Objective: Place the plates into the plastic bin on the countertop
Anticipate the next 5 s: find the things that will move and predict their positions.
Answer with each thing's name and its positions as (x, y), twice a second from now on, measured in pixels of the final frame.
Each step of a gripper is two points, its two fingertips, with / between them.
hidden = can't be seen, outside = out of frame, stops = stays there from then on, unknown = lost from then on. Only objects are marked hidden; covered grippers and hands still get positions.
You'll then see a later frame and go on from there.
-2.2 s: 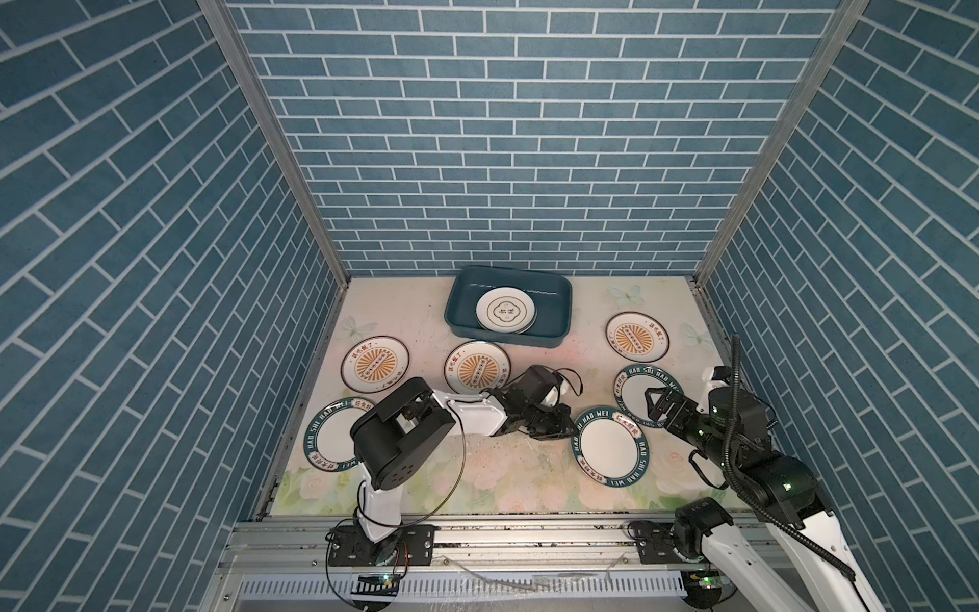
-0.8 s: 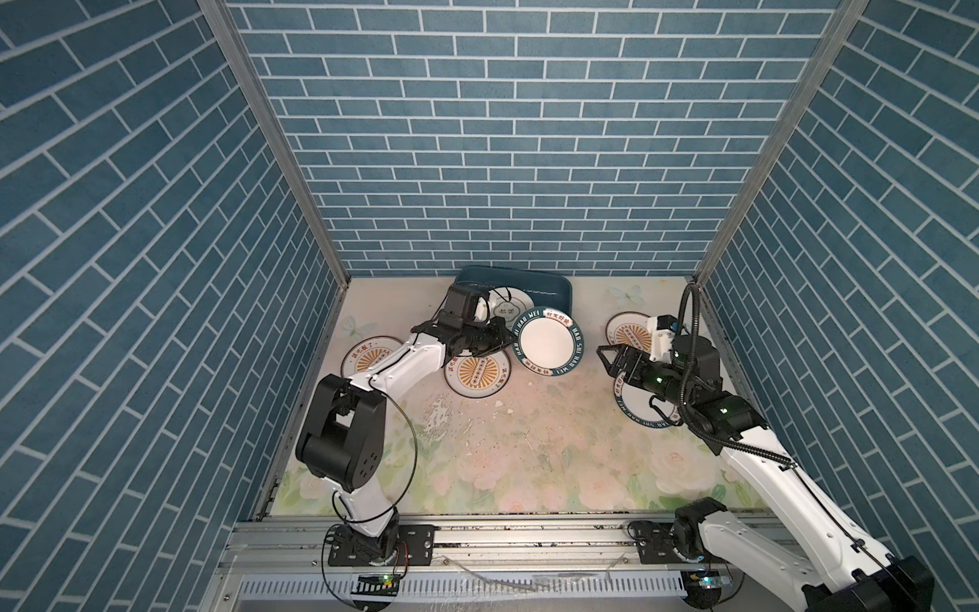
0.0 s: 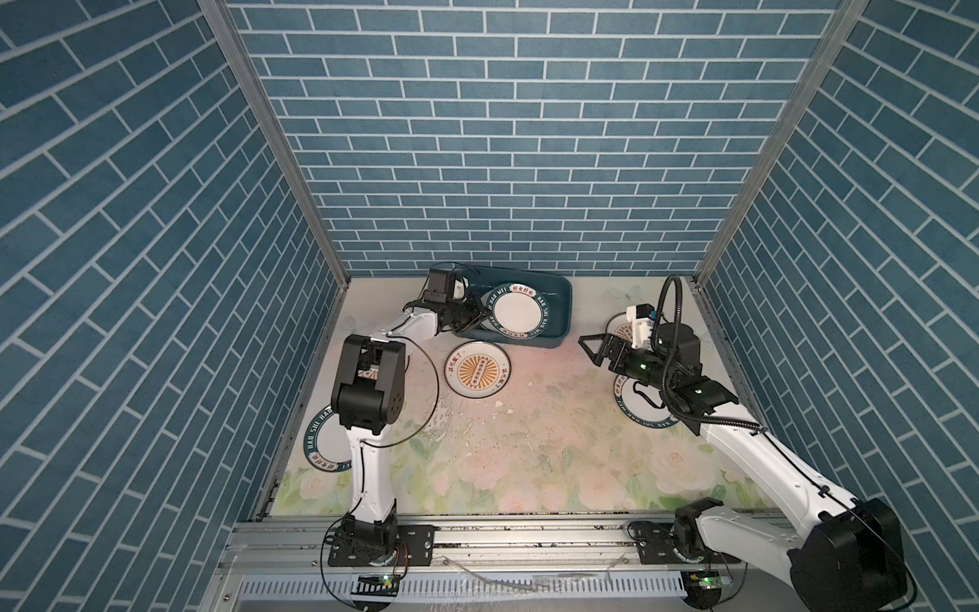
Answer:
robot's left gripper: (490, 313)/(491, 312) (480, 308)/(481, 307) (481, 308)/(482, 307) (471, 314)/(486, 304) (462, 303)/(486, 290) (475, 312)/(505, 308) (526, 347)/(555, 360) (570, 385)/(595, 405) (573, 394)/(597, 412) stops
robot's right gripper: (580, 338)/(601, 347) (574, 334)/(595, 343) (574, 331)/(594, 340) (574, 331)/(595, 341) (585, 334)/(609, 346) (617, 354)/(645, 370) (638, 380)/(664, 405) (654, 402)/(669, 434) (657, 406)/(666, 434) (659, 406)/(662, 418) (660, 415)/(660, 416)

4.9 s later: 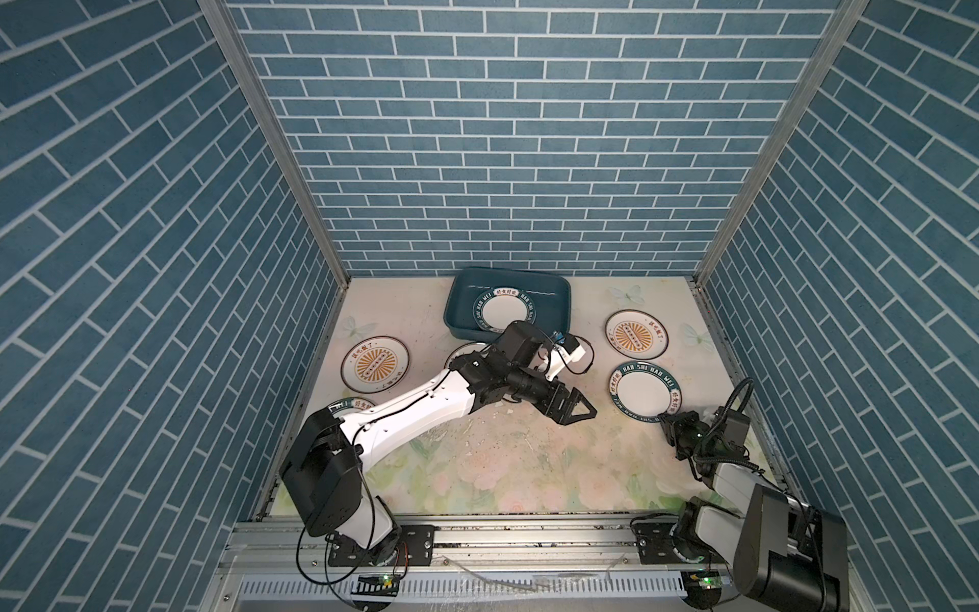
green-rimmed white plate: (644, 392) (654, 393) (640, 370) (610, 339) (572, 315) (541, 304) (530, 298) (531, 303) (529, 310) (523, 308) (508, 310)
robot's left gripper: (570, 396)/(595, 414) (568, 394)/(593, 412) (546, 372)/(574, 385) (509, 354)/(541, 360) (463, 340)/(497, 335) (452, 335)/(485, 328) stops
robot's right gripper: (660, 413)/(660, 414) (667, 419)/(667, 420) (674, 394)/(674, 394) (639, 361)/(640, 362) (597, 323)/(597, 324) (563, 307)/(563, 308) (555, 298)/(556, 298) (556, 304)/(557, 304) (554, 310)/(554, 310) (551, 307)/(551, 307) (544, 301)/(548, 305)

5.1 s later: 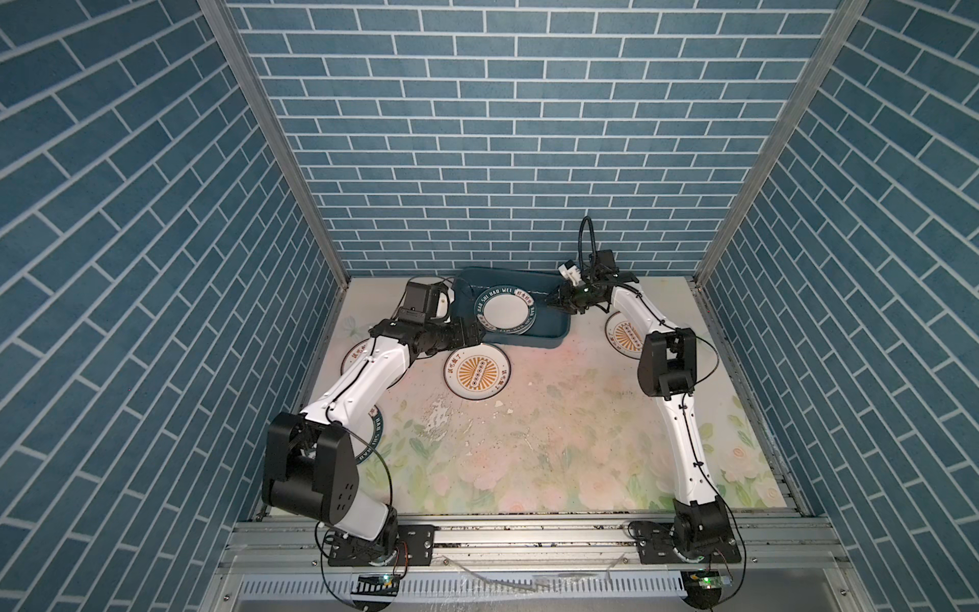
orange sunburst plate: (636, 335) (636, 335) (636, 335) (636, 335) (636, 335) (636, 335) (636, 335) (635, 335) (636, 318) (595, 298) (565, 296)
robot's left gripper: (452, 339)/(484, 331) (454, 336)/(486, 329) (494, 333)/(521, 331) (551, 369)/(574, 373) (562, 390)/(586, 398) (560, 393)/(585, 403) (557, 390)/(583, 402) (547, 380)/(575, 391) (524, 362)/(556, 372) (475, 337)/(514, 344) (454, 327)/(493, 328)
robot's right gripper: (543, 301)/(548, 305) (548, 299)/(563, 306) (591, 306)/(614, 315) (630, 341)/(654, 361) (651, 346)/(663, 369) (651, 344)/(655, 359) (652, 350)/(652, 350) (653, 351)/(653, 352) (656, 334)/(657, 335) (622, 307)/(623, 308) (593, 301)/(593, 301)

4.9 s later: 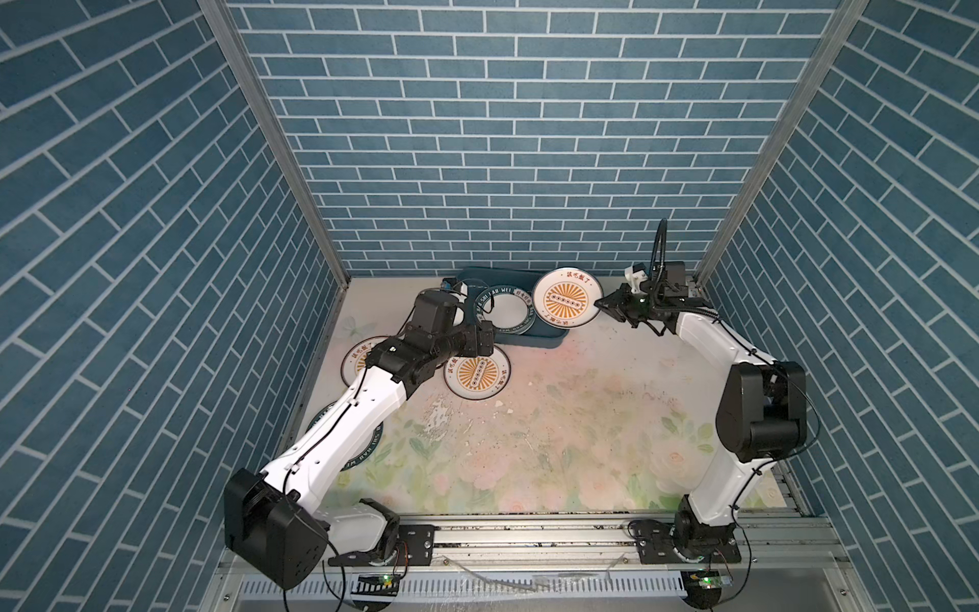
orange sunburst plate: (568, 297) (548, 292) (528, 303) (522, 303) (521, 308) (519, 309) (512, 310) stops
robot's left gripper: (456, 328)/(495, 330) (472, 330)/(505, 329) (478, 332)/(509, 332) (478, 332)/(508, 331) (478, 334)/(509, 333) (475, 333)/(507, 332) (475, 333)/(506, 332) (470, 335)/(502, 333) (452, 333)/(485, 326) (440, 353)/(468, 334) (443, 389)/(466, 368)
robot's right gripper: (596, 302)/(596, 302) (576, 293)/(577, 293) (554, 301)/(555, 301) (549, 301)/(550, 301) (546, 303)/(546, 303) (544, 303)/(546, 304) (540, 295)/(546, 302) (538, 293)/(545, 302) (554, 304)/(571, 312) (596, 323)/(624, 327) (618, 361)/(648, 367)

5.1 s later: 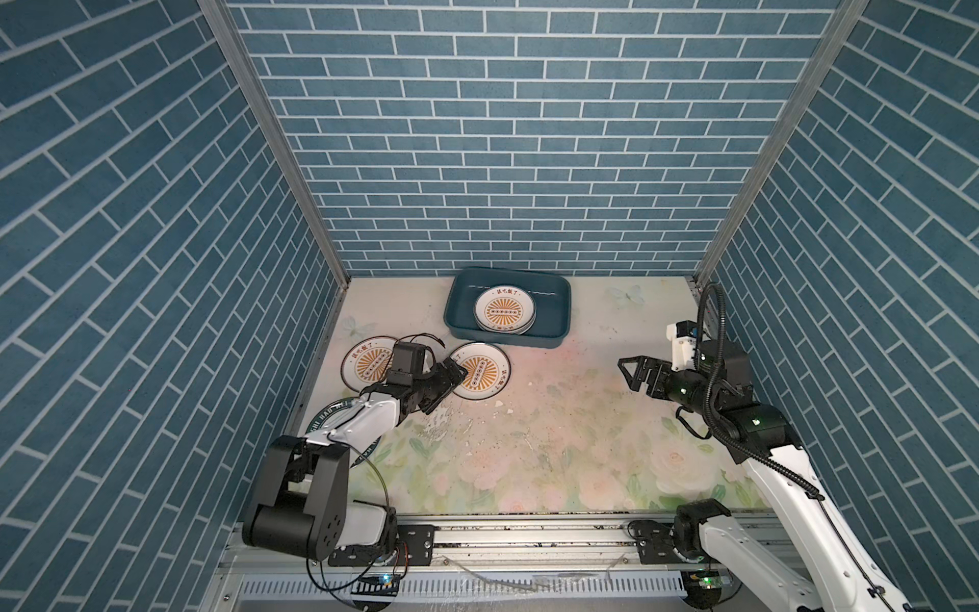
orange sunburst plate: (477, 370) (477, 370) (479, 370) (479, 372) (476, 381) (483, 375) (487, 364) (491, 344) (494, 330) (498, 319) (501, 308)
robot's left gripper: (445, 394)/(467, 372) (448, 399)/(465, 380) (457, 391)/(463, 382) (457, 392)/(458, 390) (451, 394)/(452, 393) (454, 388)/(455, 386) (457, 375)/(458, 373) (462, 355)/(463, 354) (469, 335)/(470, 334) (476, 317)/(476, 316) (479, 313)/(480, 312)
robot's right gripper: (618, 361)/(649, 369) (620, 360)/(650, 368) (623, 358)/(653, 368) (625, 357)/(655, 368) (625, 357)/(656, 367) (622, 352)/(650, 361) (620, 351)/(647, 359) (615, 346)/(640, 354) (607, 343)/(632, 351) stops

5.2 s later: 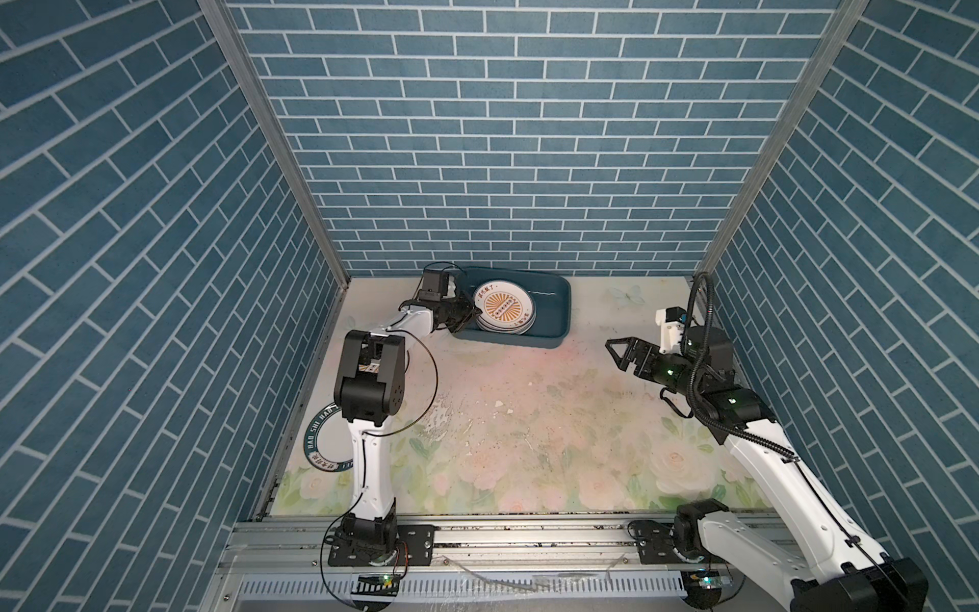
robot's left gripper: (480, 312)/(481, 311) (481, 313)/(483, 311) (478, 317)/(485, 310) (469, 319)/(487, 305) (446, 315)/(474, 298) (394, 357)/(418, 330) (383, 395)/(398, 361) (393, 407)/(400, 372) (395, 395)/(398, 366) (396, 382)/(395, 367) (396, 381)/(395, 377)
robot's right gripper: (607, 342)/(632, 352) (606, 343)/(632, 352) (606, 343)/(630, 353) (606, 343)/(630, 353) (606, 340)/(630, 350) (594, 332)/(616, 339) (533, 349)/(553, 350) (507, 356)/(526, 352) stops

